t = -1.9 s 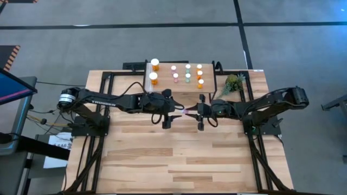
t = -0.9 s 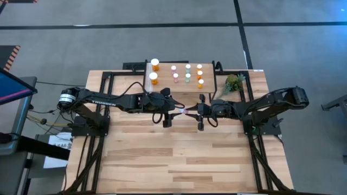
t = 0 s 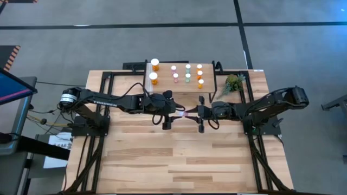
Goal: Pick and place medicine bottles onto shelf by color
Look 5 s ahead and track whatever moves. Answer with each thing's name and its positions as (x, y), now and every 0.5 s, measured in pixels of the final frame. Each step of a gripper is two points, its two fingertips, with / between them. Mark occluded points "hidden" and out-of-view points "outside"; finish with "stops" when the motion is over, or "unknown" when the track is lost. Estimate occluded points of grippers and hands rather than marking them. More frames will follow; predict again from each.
pink medicine bottle with white cap: (183, 114) (183, 113) (183, 113) (179, 104) (175, 91) (175, 87) stops
robot's left gripper: (182, 107)/(182, 116) (183, 107)/(183, 115) (183, 109)/(183, 113) (178, 101)/(178, 105) (173, 86)/(174, 90) (174, 84)/(175, 87) (172, 81)/(173, 84) (172, 81)/(174, 86) (172, 80)/(174, 86) (170, 74)/(173, 83) (169, 76)/(171, 84)
robot's right gripper: (185, 116)/(185, 112) (185, 116)/(185, 112) (185, 116)/(185, 112) (185, 117)/(186, 109) (185, 116)/(186, 108) (185, 116)/(186, 108) (185, 116)/(186, 108) (185, 116)/(186, 108) (185, 116)/(186, 108) (185, 117)/(186, 109) (198, 115)/(199, 108)

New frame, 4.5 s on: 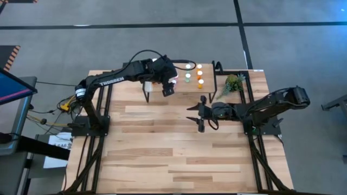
robot's left gripper: (170, 74)/(173, 83) (169, 76)/(171, 84) (145, 95)/(146, 101) (128, 104)/(128, 109) (128, 106)/(129, 109) (133, 112)/(133, 112) (135, 119)/(135, 119) (137, 116)/(137, 116) (137, 113)/(137, 113) stops
robot's right gripper: (185, 117)/(186, 109) (198, 115)/(199, 108) (221, 125)/(219, 117) (239, 121)/(238, 115) (228, 116)/(227, 114) (220, 113)/(220, 113) (217, 112)/(217, 111) stops

